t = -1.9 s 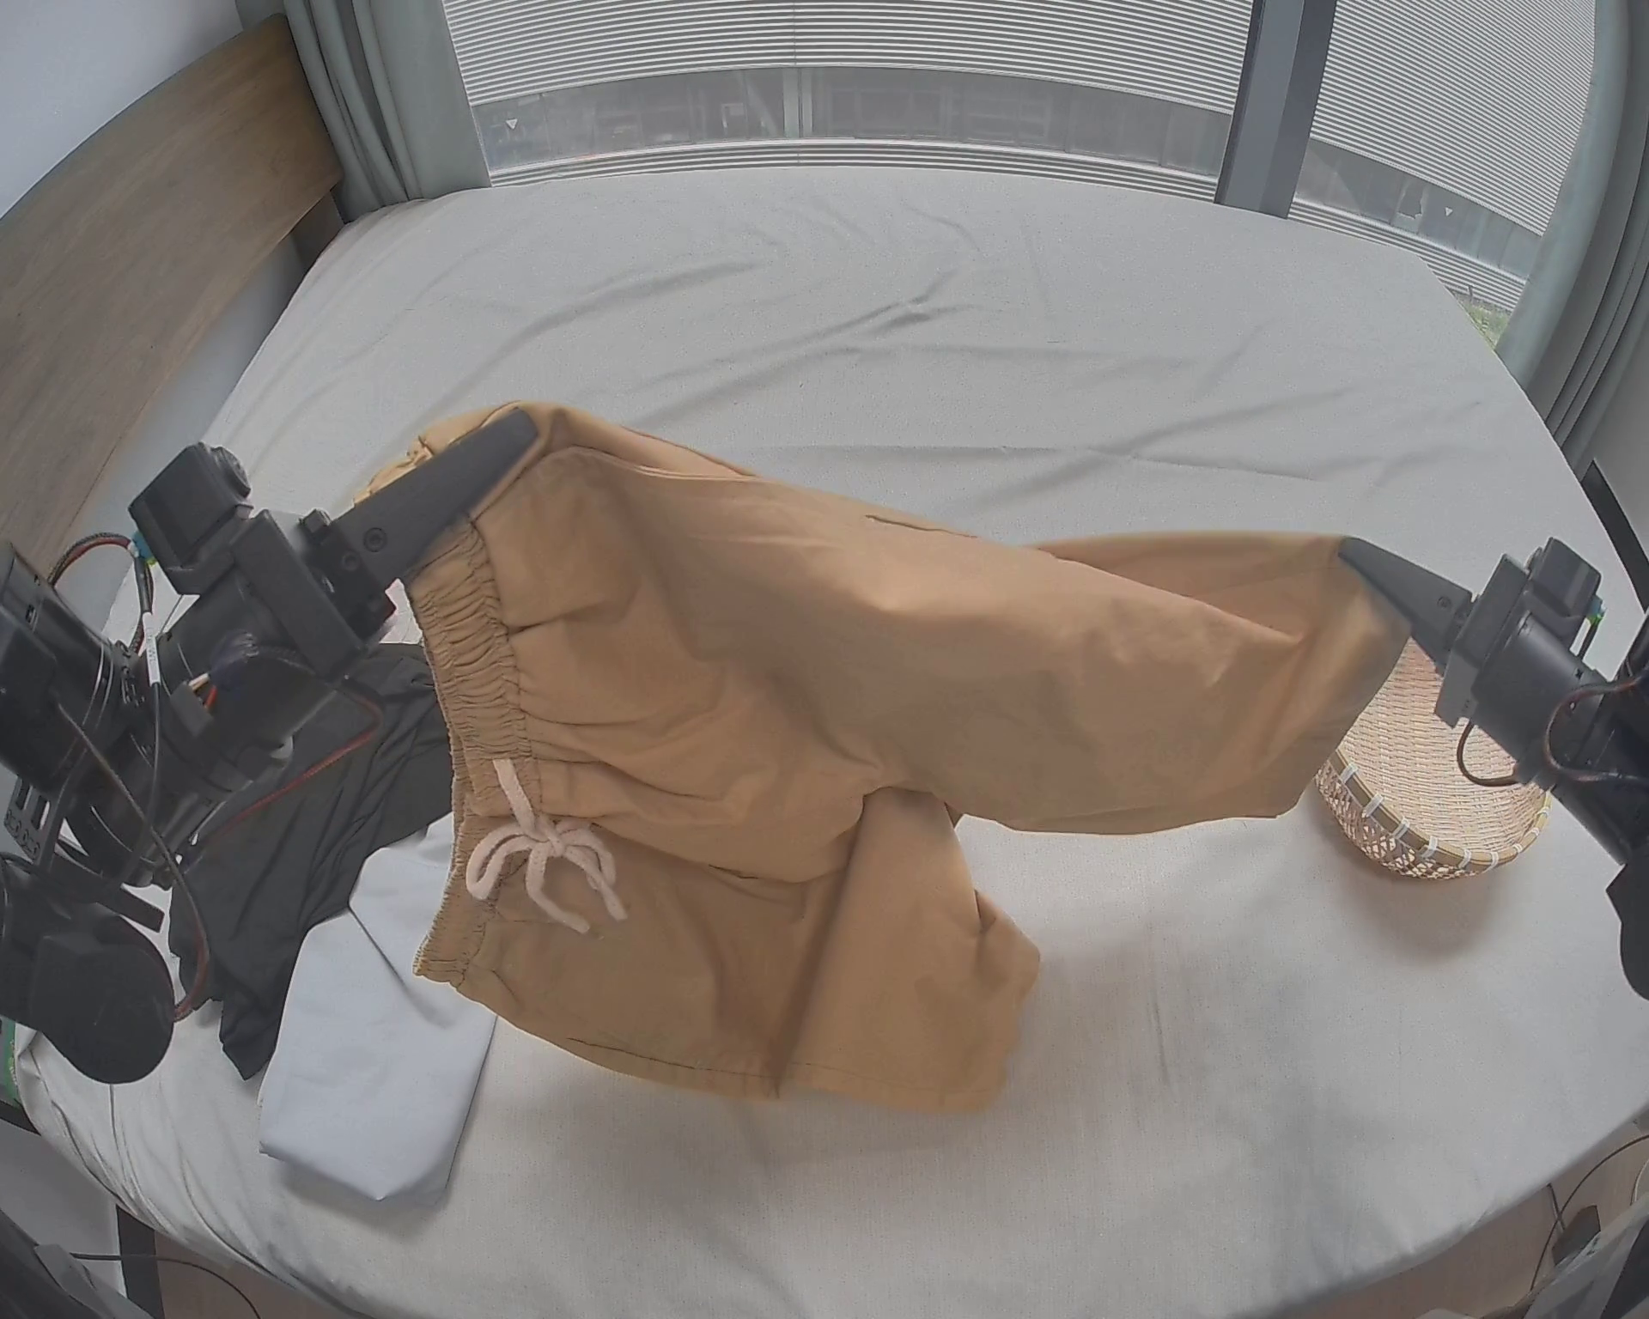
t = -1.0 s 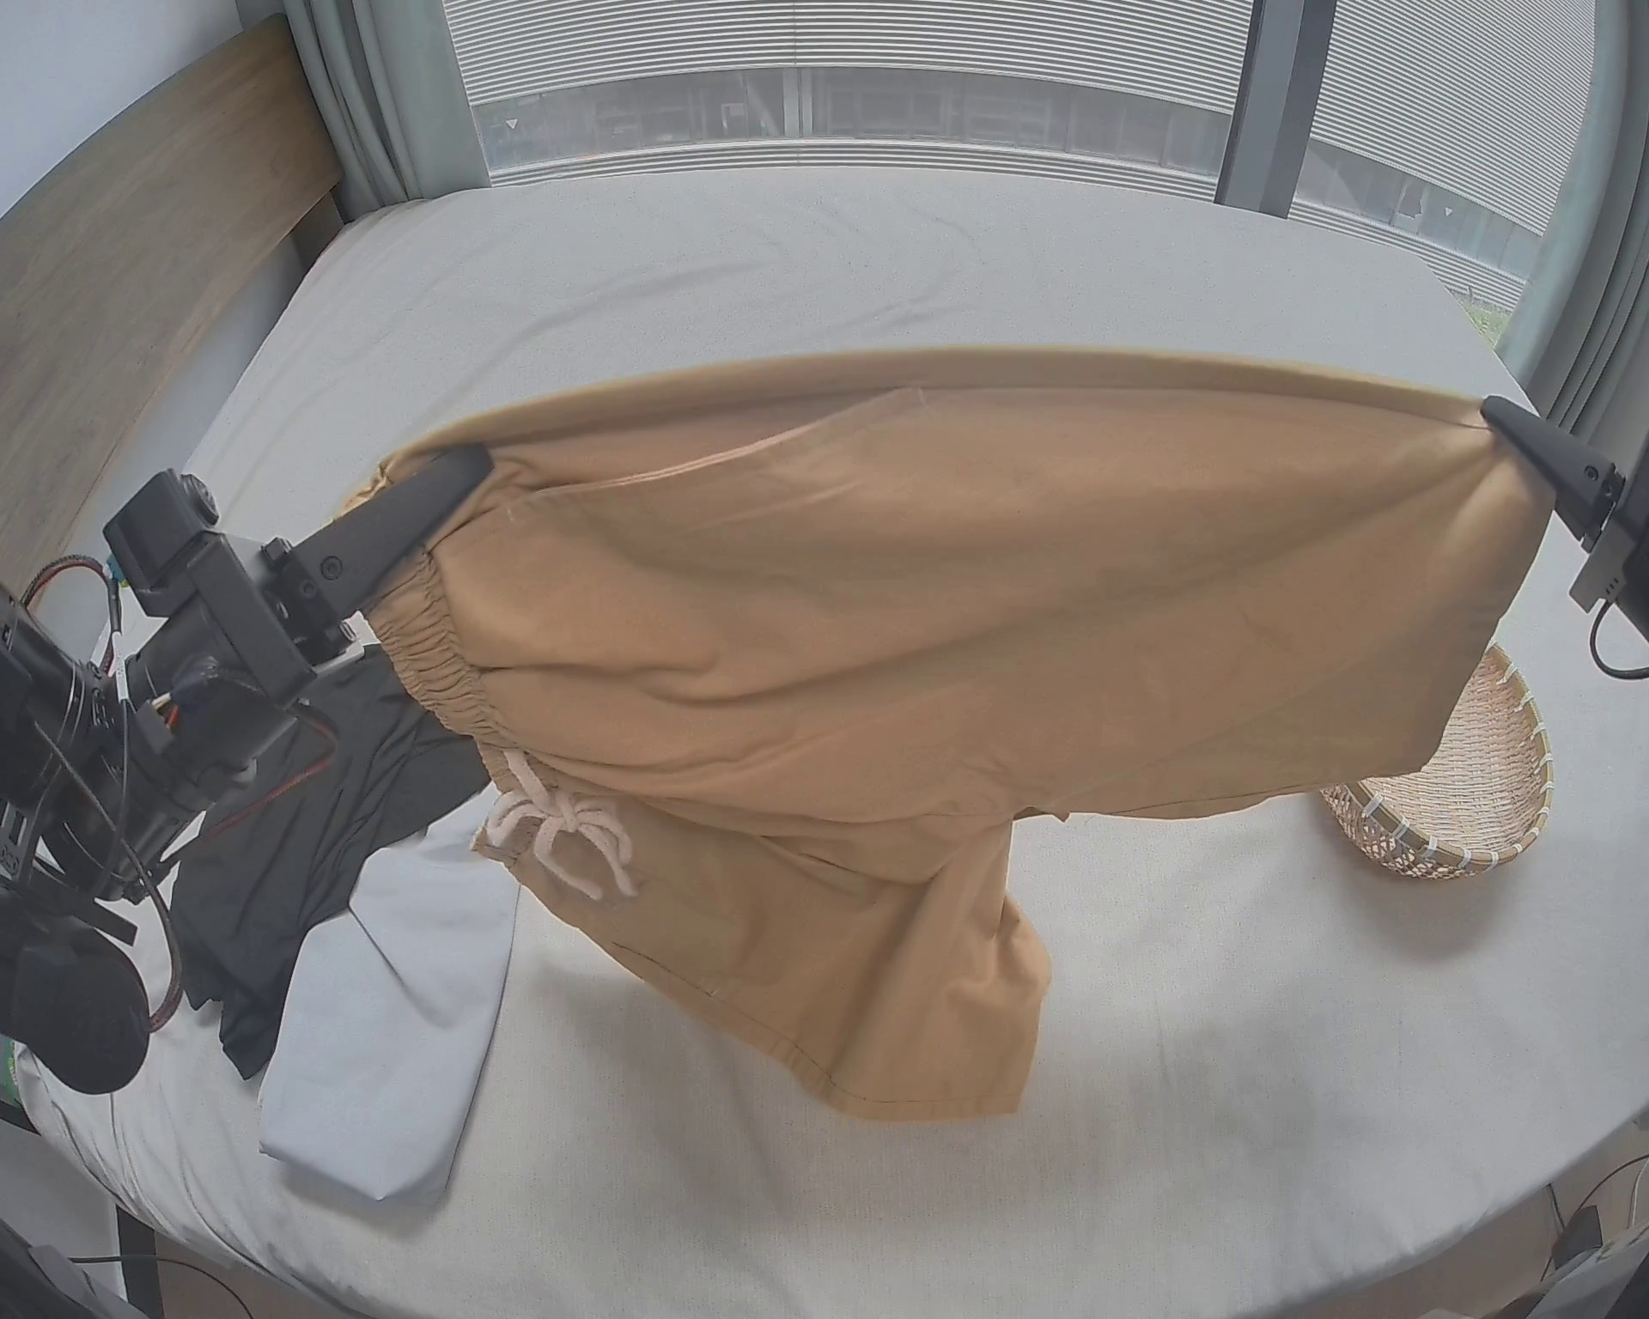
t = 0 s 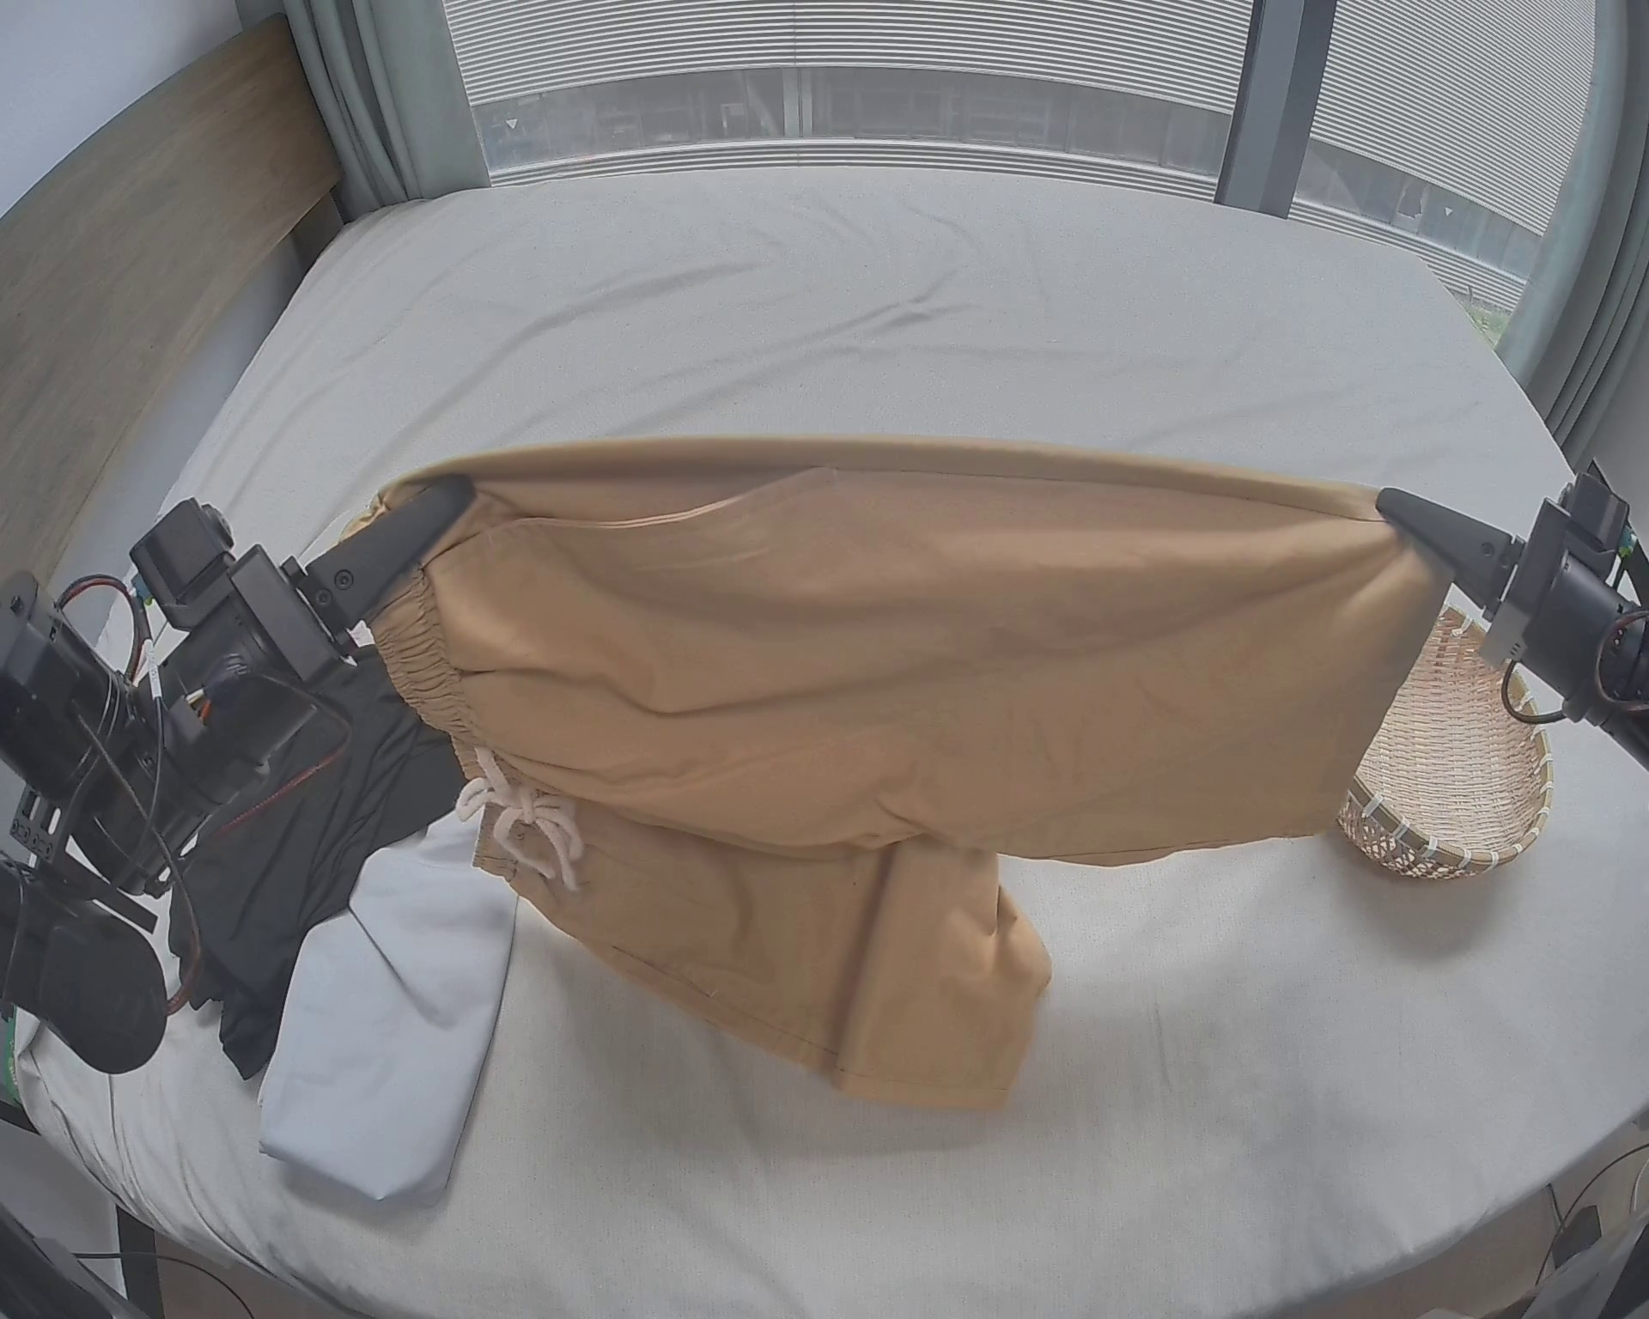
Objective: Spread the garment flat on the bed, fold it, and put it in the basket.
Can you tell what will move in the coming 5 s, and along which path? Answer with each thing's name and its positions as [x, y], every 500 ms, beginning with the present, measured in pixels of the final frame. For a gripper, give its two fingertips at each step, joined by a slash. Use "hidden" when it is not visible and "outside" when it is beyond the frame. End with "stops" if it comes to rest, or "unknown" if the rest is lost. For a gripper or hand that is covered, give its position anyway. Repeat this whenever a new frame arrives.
tan drawstring shorts: [868, 711] [871, 703] [856, 719] [841, 735] [828, 751] [821, 769] stops
robot's left gripper: [456, 488]/[457, 485] [489, 485]/[491, 482] [521, 473]/[524, 470] [559, 467]/[562, 464] [541, 495]/[595, 438] [538, 567]/[598, 510] [500, 679]/[563, 625] [482, 777]/[549, 738] [487, 849]/[558, 815] [475, 870]/[547, 833] [488, 853]/[559, 816]
robot's right gripper: [1382, 488]/[1383, 492] [1338, 469]/[1339, 473] [1304, 446]/[1305, 449] [1276, 439]/[1277, 442] [1247, 411]/[1287, 470] [1216, 526]/[1258, 574] [1177, 649]/[1225, 683] [1111, 823]/[1172, 834] [1054, 899]/[1124, 904] [1045, 922]/[1116, 925] [1047, 922]/[1118, 926]

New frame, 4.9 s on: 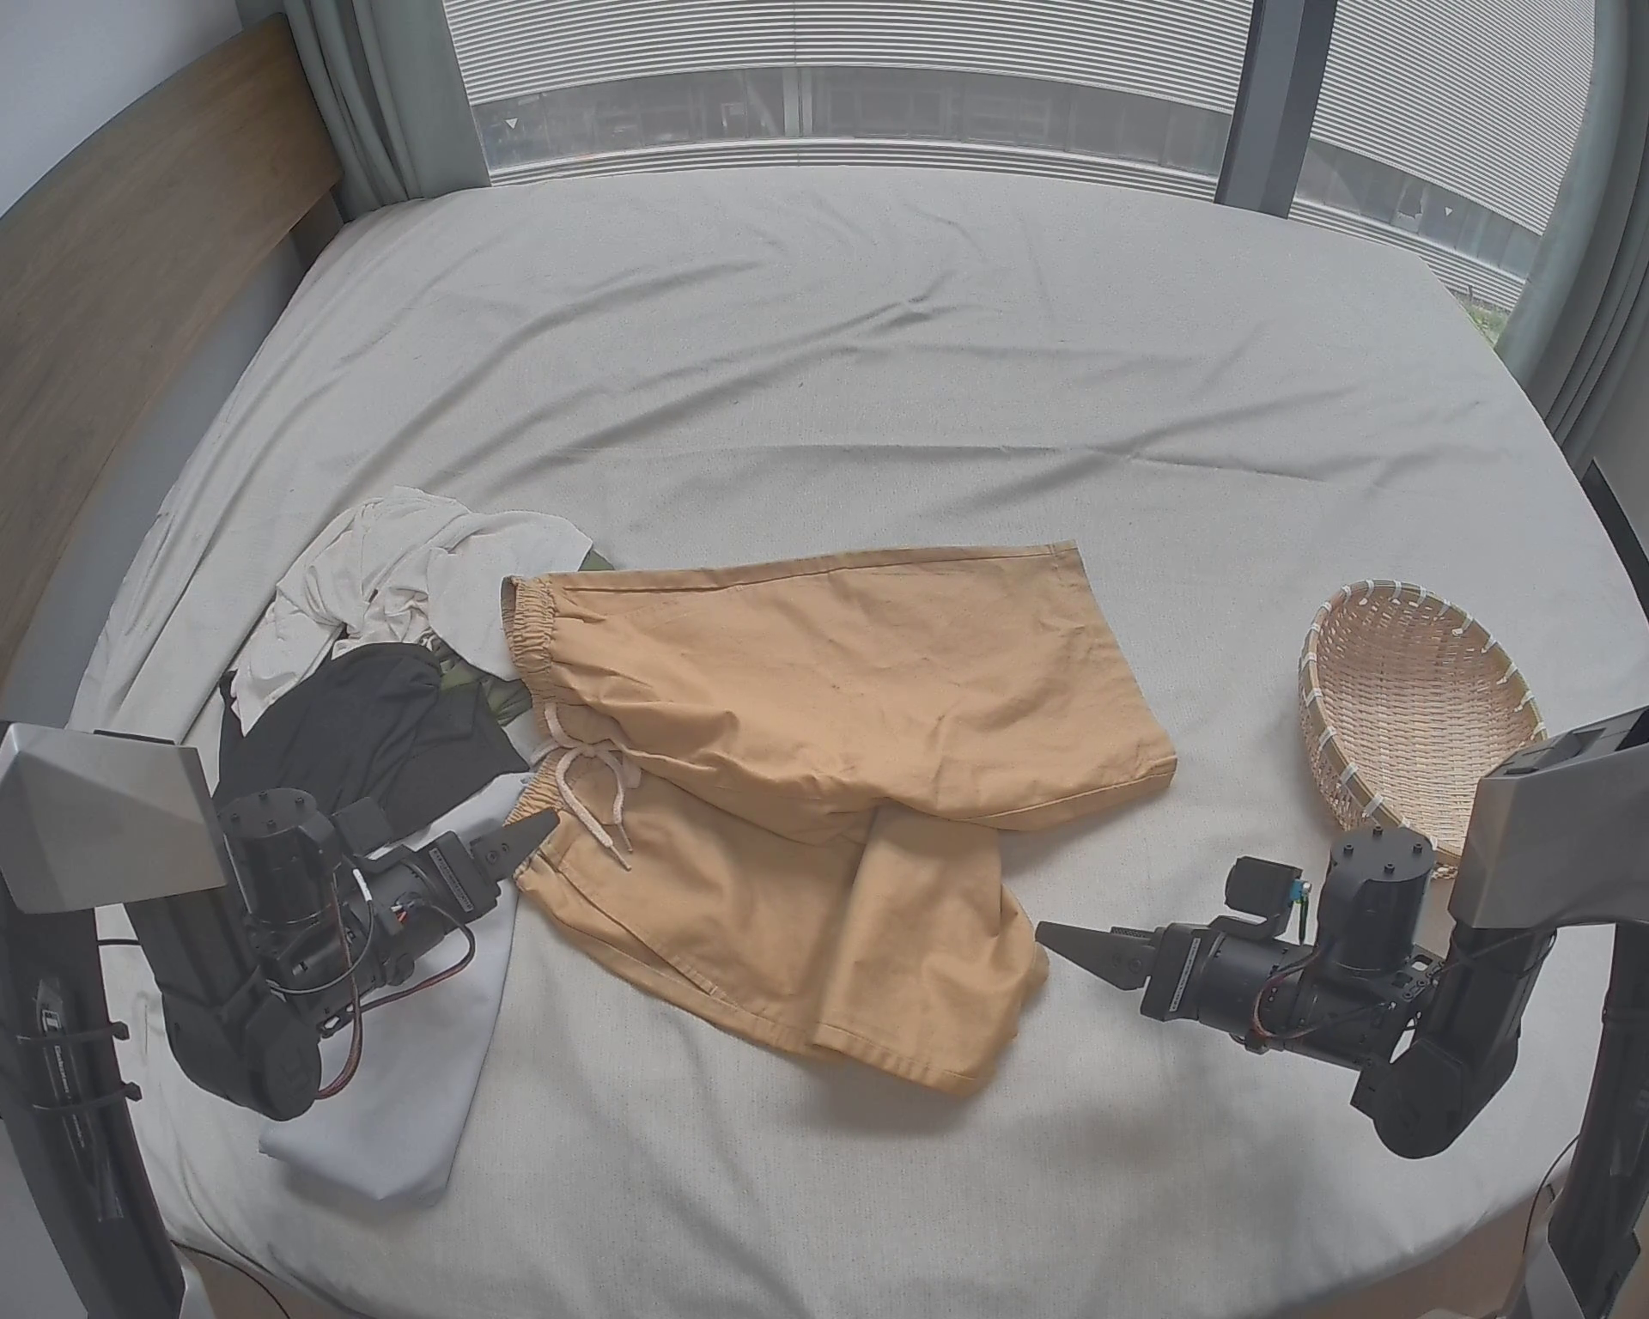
tan drawstring shorts: [817, 778] [817, 778] [814, 788] [809, 803] [800, 818] [799, 819] [799, 819] [800, 821] [807, 825] [815, 830] [818, 837]
robot's left gripper: [484, 853]/[554, 815] [504, 844]/[573, 809] [535, 854]/[541, 850] [471, 935]/[478, 932] [433, 977]/[482, 959] [433, 870]/[511, 844] [526, 840]/[614, 826] [538, 873]/[629, 861] [542, 893]/[634, 882] [543, 914]/[635, 904] [548, 930]/[641, 921]
robot's right gripper: [1045, 922]/[1117, 926] [1054, 920]/[1125, 924] [1060, 921]/[1131, 925] [1064, 941]/[1135, 944] [1058, 950]/[1130, 952] [1042, 972]/[1116, 973] [1018, 952]/[1080, 957] [1037, 950]/[1041, 950] [1098, 912]/[1101, 912] [1130, 933]/[1133, 933] [1151, 997]/[1155, 997]

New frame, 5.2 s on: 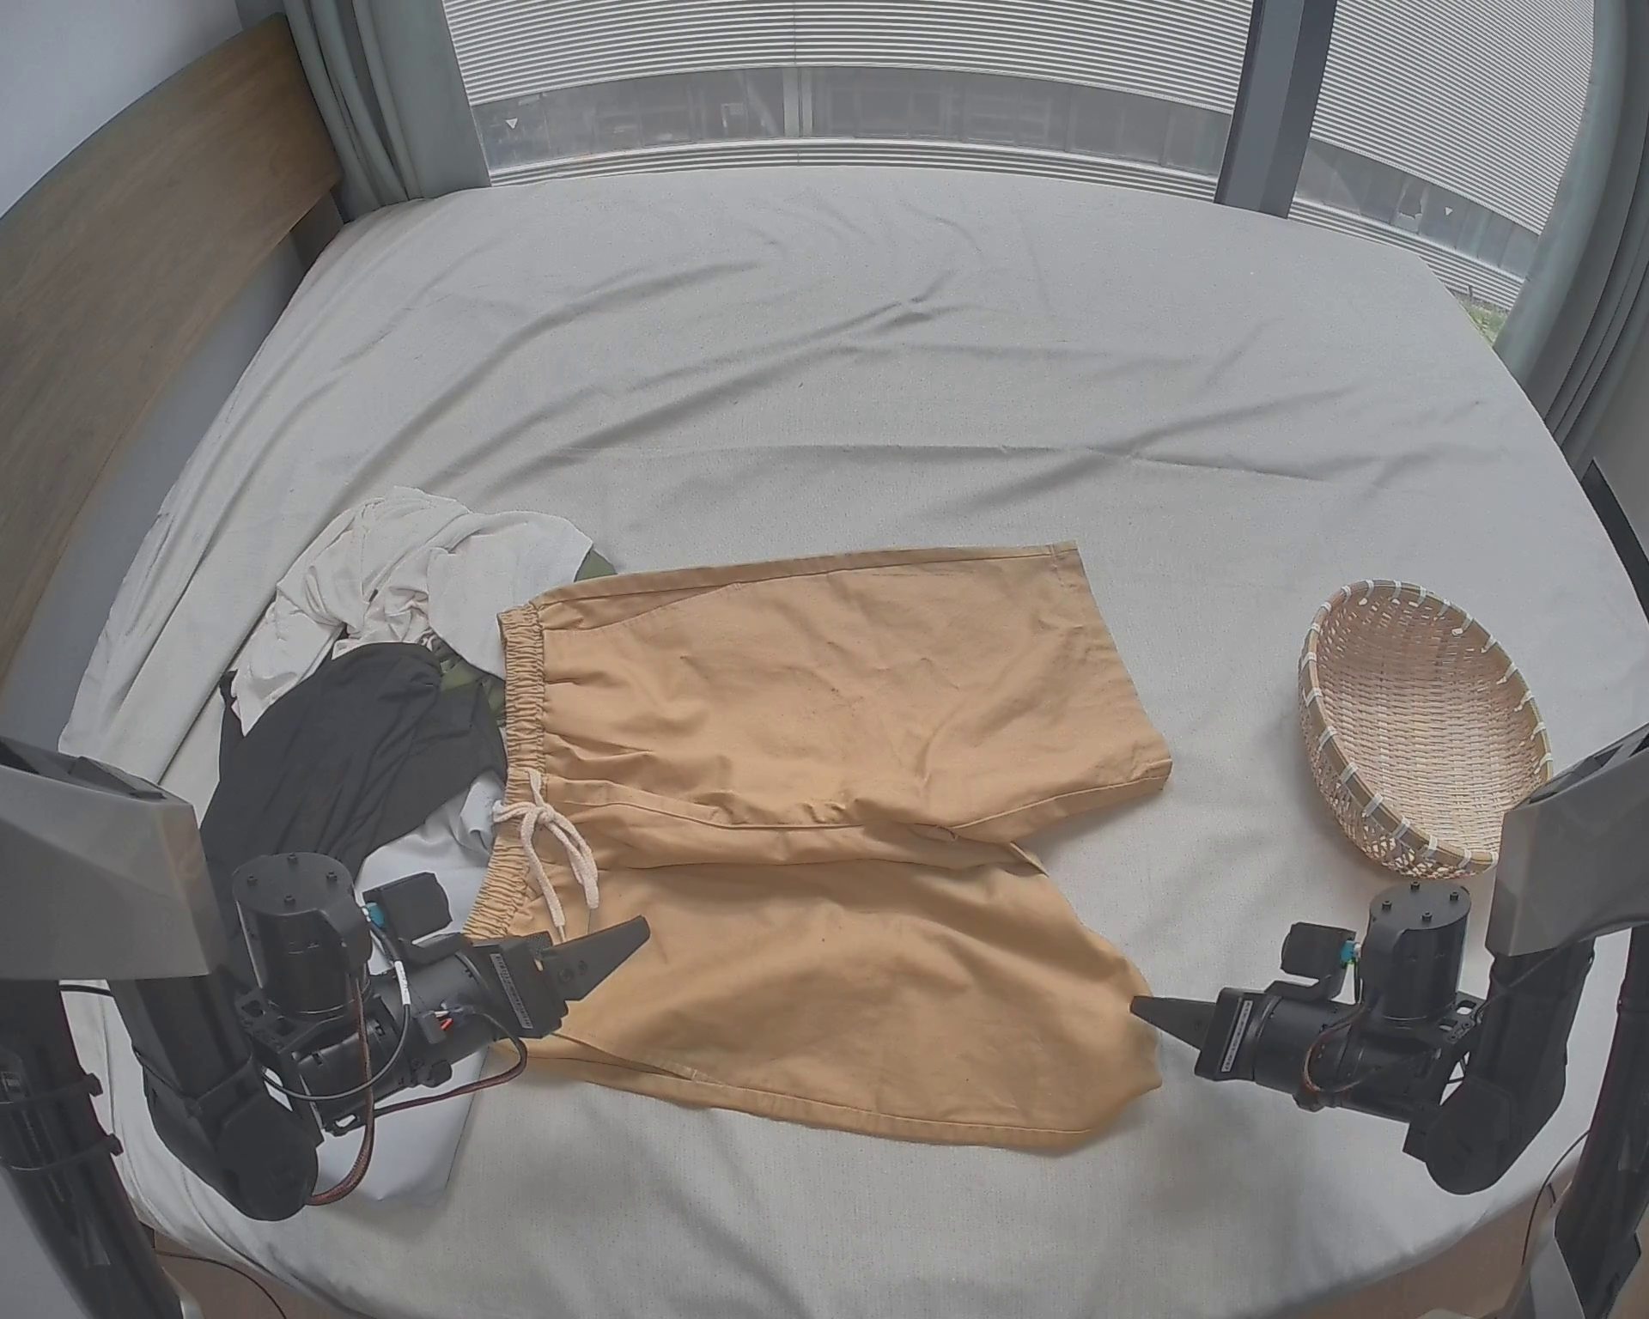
robot's left gripper: [548, 936]/[641, 926] [557, 941]/[651, 933] [559, 941]/[652, 934] [559, 942]/[653, 934] [559, 945]/[652, 938] [560, 950]/[653, 942] [560, 951]/[654, 944] [560, 953]/[654, 945] [559, 961]/[653, 953] stops
robot's right gripper: [1134, 988]/[1175, 992] [1119, 902]/[1187, 933] [1042, 923]/[1098, 978] [1023, 844]/[1058, 920] [1069, 757]/[1089, 844] [1100, 841]/[1135, 913] [1026, 928]/[1069, 997] [1024, 862]/[1049, 948] [1081, 777]/[1092, 875] [1089, 791]/[1101, 874] [1130, 827]/[1131, 832]

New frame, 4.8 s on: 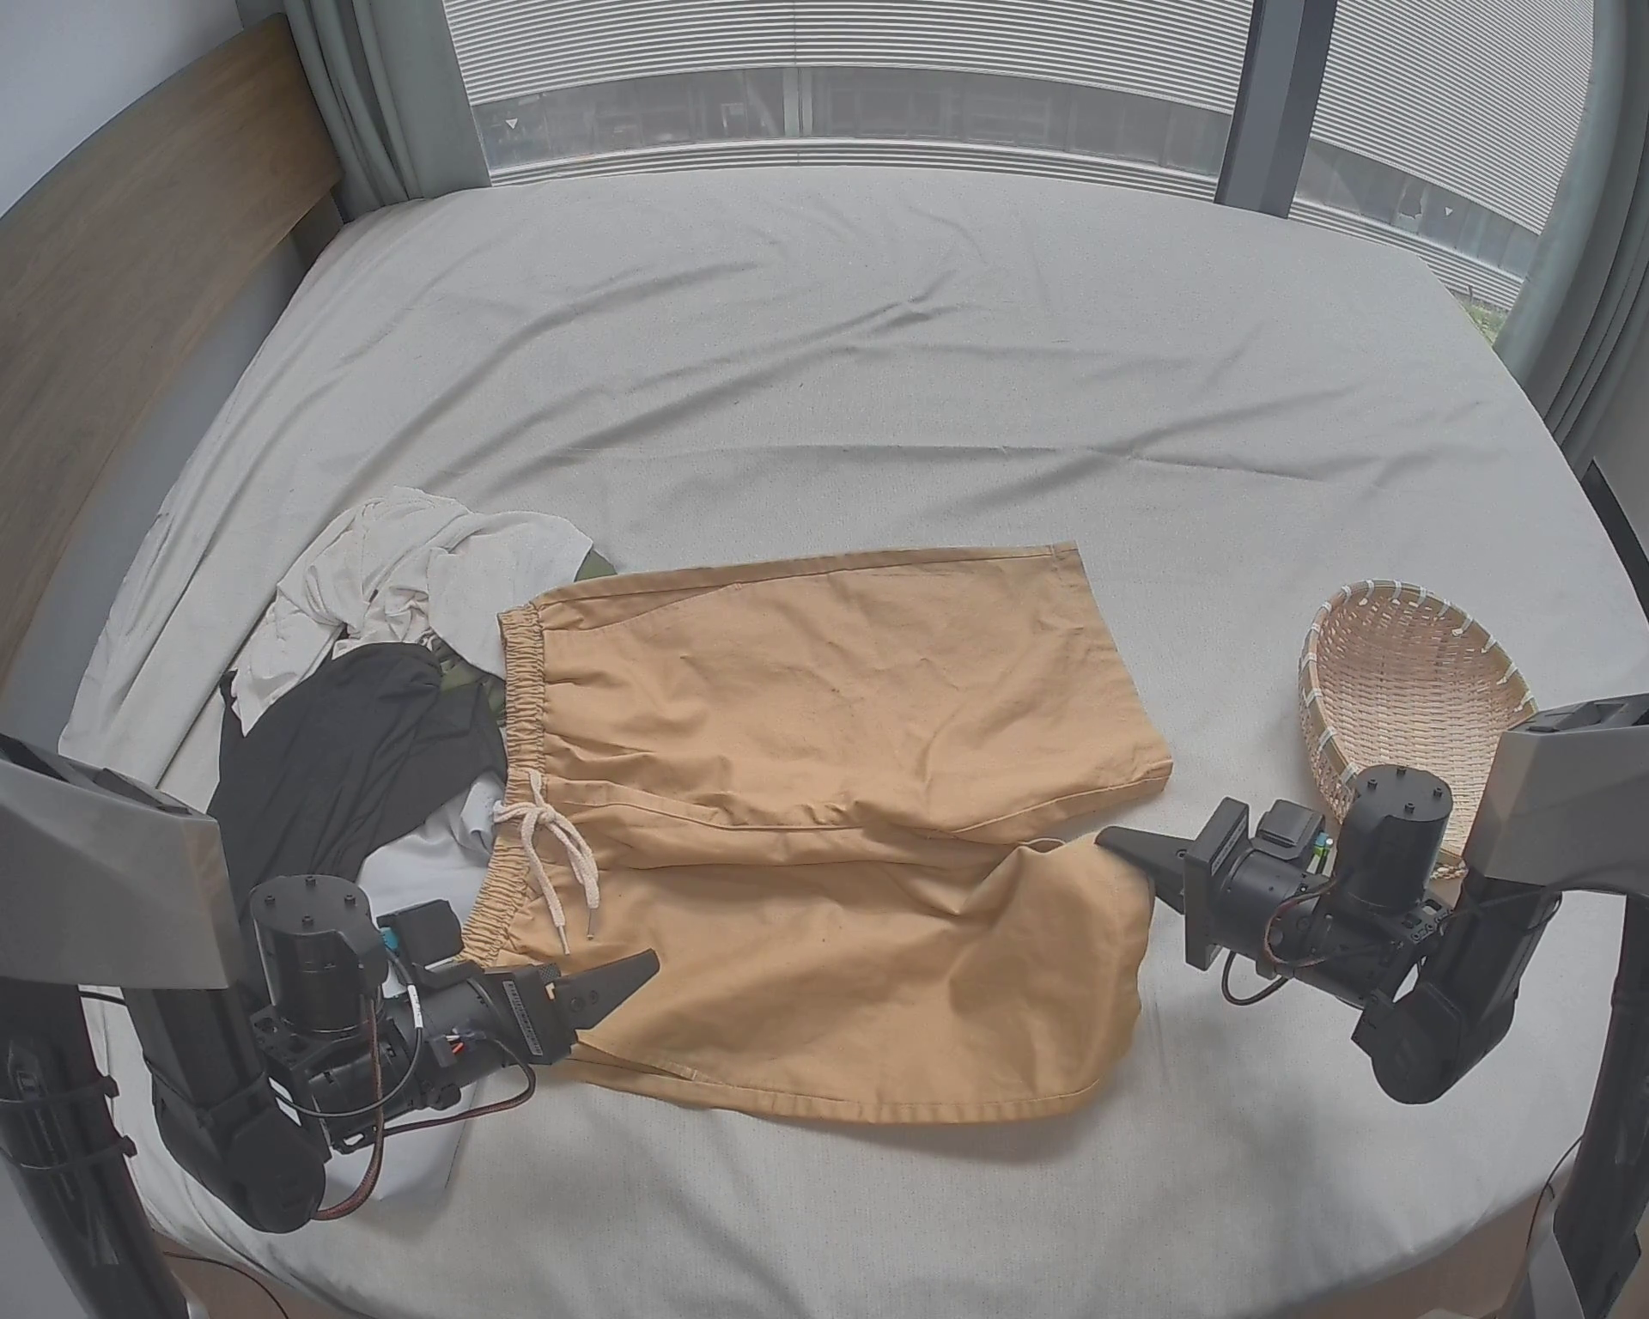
robot's left gripper: [557, 967]/[651, 959] [559, 975]/[653, 967] [556, 988]/[650, 981] [556, 1002]/[650, 994] [554, 1007]/[648, 1000] [552, 1013]/[646, 1005] [551, 1010]/[644, 1002] [543, 1008]/[636, 998] [540, 1005]/[632, 995] [537, 1005]/[630, 994] [520, 998]/[611, 985]
robot's right gripper: [1110, 829]/[1111, 834] [1160, 834]/[1162, 838] [1171, 817]/[1174, 820] [1152, 761]/[1155, 764] [1159, 722]/[1214, 768] [1188, 856]/[1252, 883] [1127, 925]/[1198, 936] [1065, 970]/[1139, 972] [1107, 1010]/[1174, 1015] [1124, 1013]/[1191, 1024] [1157, 1011]/[1161, 1011]

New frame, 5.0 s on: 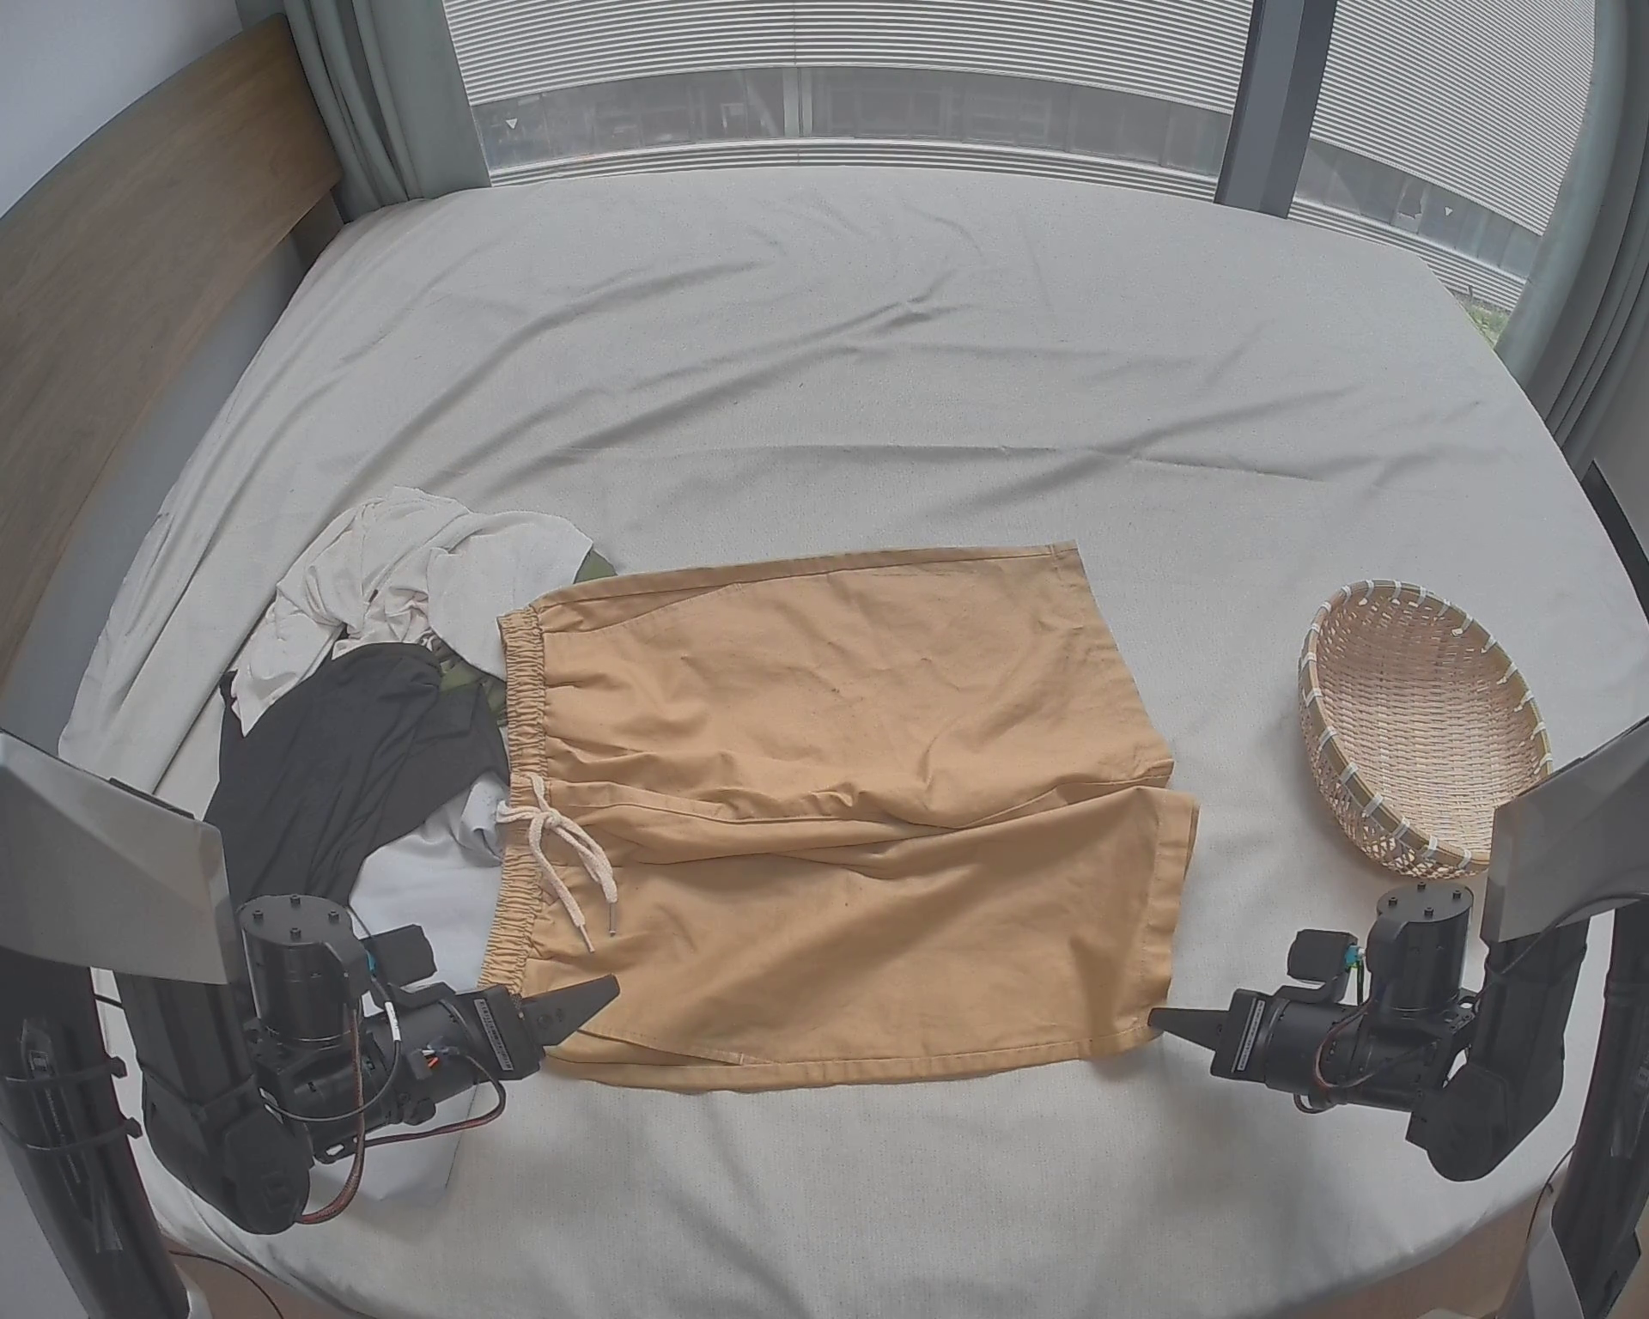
tan drawstring shorts: [835, 819] [837, 822] [837, 822] [837, 824] [839, 828] [840, 832] [842, 845] [842, 858] [842, 871] stops
robot's left gripper: [520, 998]/[611, 985] [517, 998]/[608, 984] [515, 997]/[605, 982] [491, 983]/[579, 964] [451, 1014]/[525, 987] [498, 1014]/[537, 1001] [506, 1009]/[512, 1008] [491, 1038]/[497, 1037] [491, 1057]/[498, 1056] stops
robot's right gripper: [1157, 1011]/[1161, 1011] [1152, 1018]/[1191, 1027] [1111, 998]/[1177, 1017] [1141, 1011]/[1144, 1012] [1161, 1010]/[1164, 1011] [1166, 1010]/[1169, 1011] [1175, 1050]/[1179, 1050] [1181, 1100]/[1184, 1100] [1140, 1100]/[1209, 1100] [1141, 1120]/[1176, 1119] [1160, 1133]/[1164, 1133]

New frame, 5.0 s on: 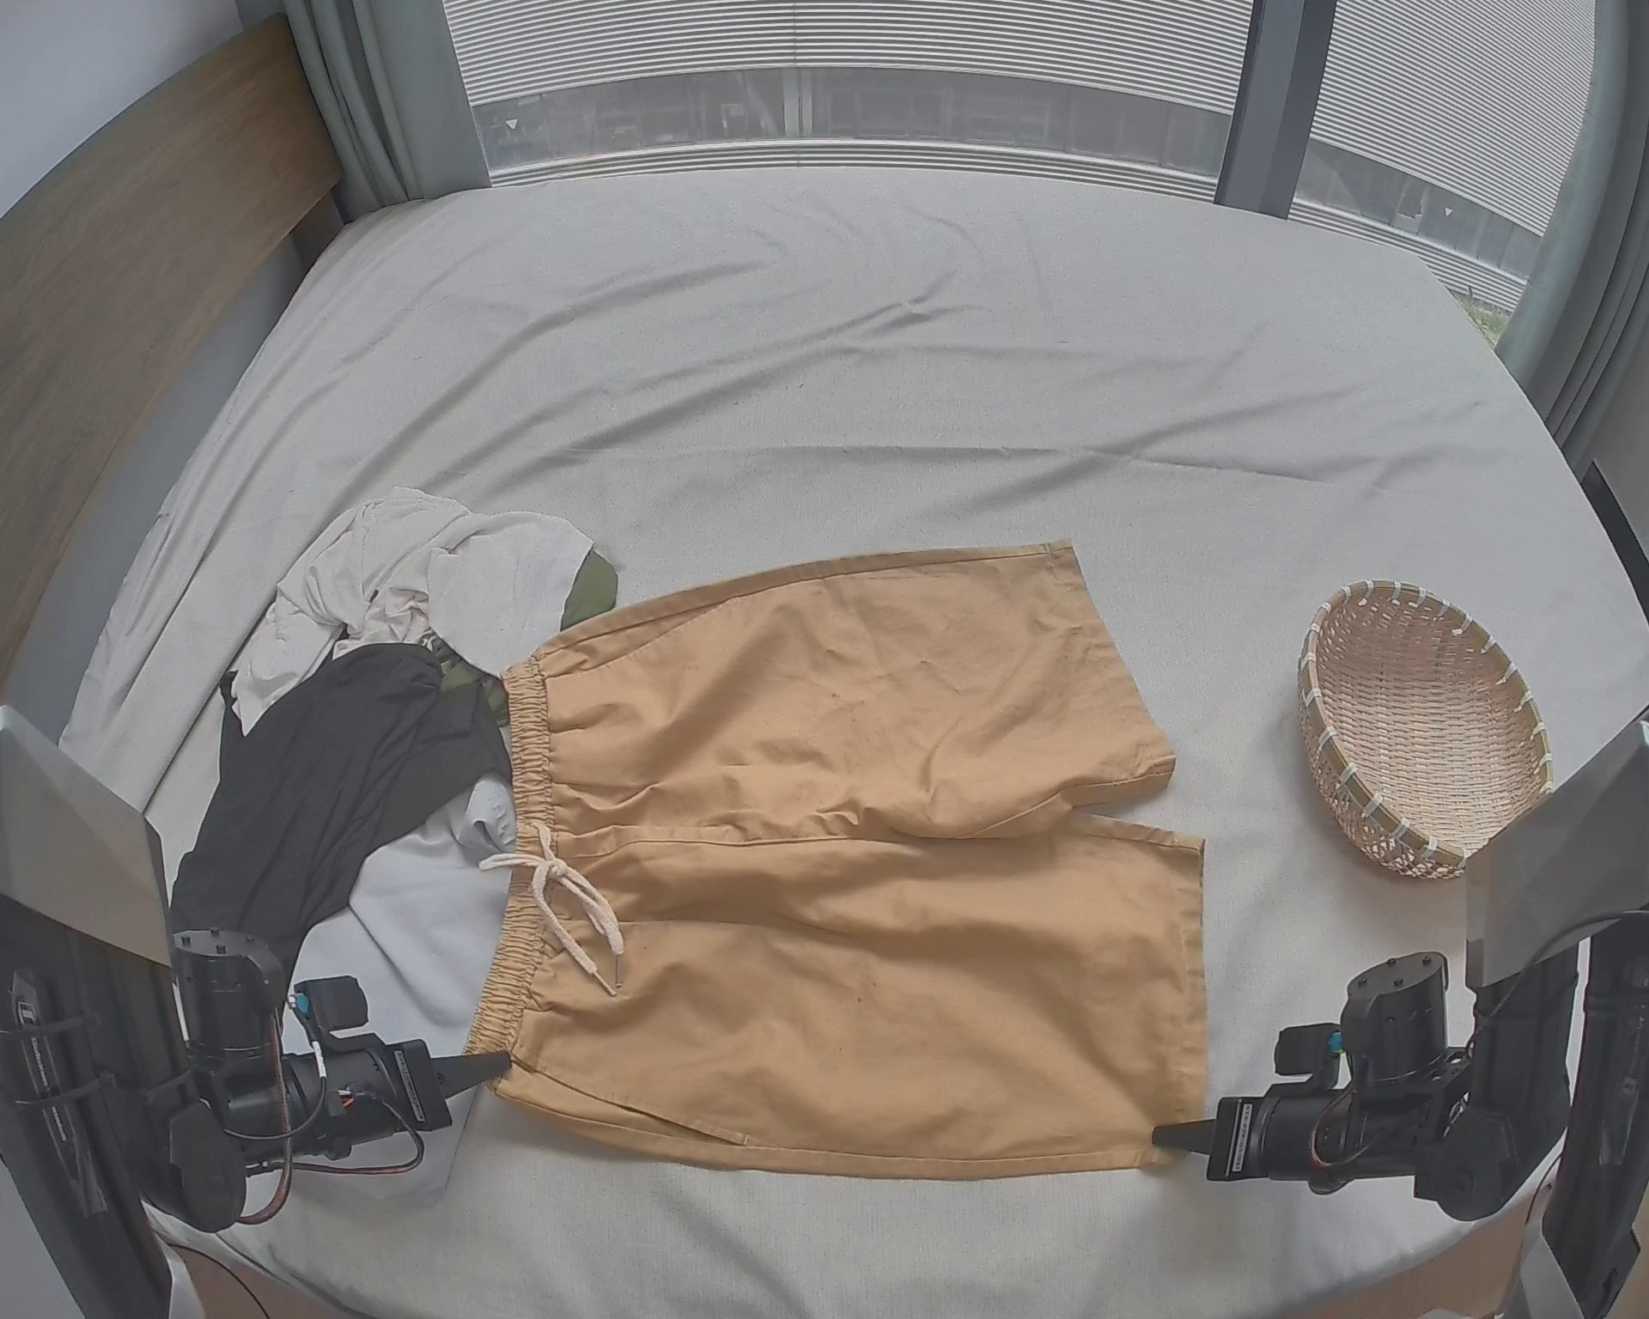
tan drawstring shorts: [842, 876] [842, 900] [846, 865] [845, 793] [842, 774] [840, 788] [846, 758] [858, 739] [849, 732] stops
robot's left gripper: [498, 1063]/[504, 1062] [504, 1137]/[510, 1137] [482, 1029]/[487, 1030] [452, 903]/[457, 903] [447, 844]/[452, 844] [448, 841]/[452, 840] [450, 838]/[454, 836] [449, 762]/[453, 757] [451, 742]/[456, 738] [458, 719]/[487, 684] [454, 731]/[506, 668]
robot's right gripper: [1160, 1133]/[1164, 1133] [1173, 1177]/[1178, 1176] [1193, 1031]/[1197, 1030] [1223, 847]/[1227, 848] [1216, 856]/[1219, 858] [1221, 871]/[1223, 875] [1270, 708]/[1271, 715] [1248, 613]/[1250, 619] [1187, 538]/[1189, 544] [1147, 523]/[1153, 543] [1140, 547]/[1172, 644]

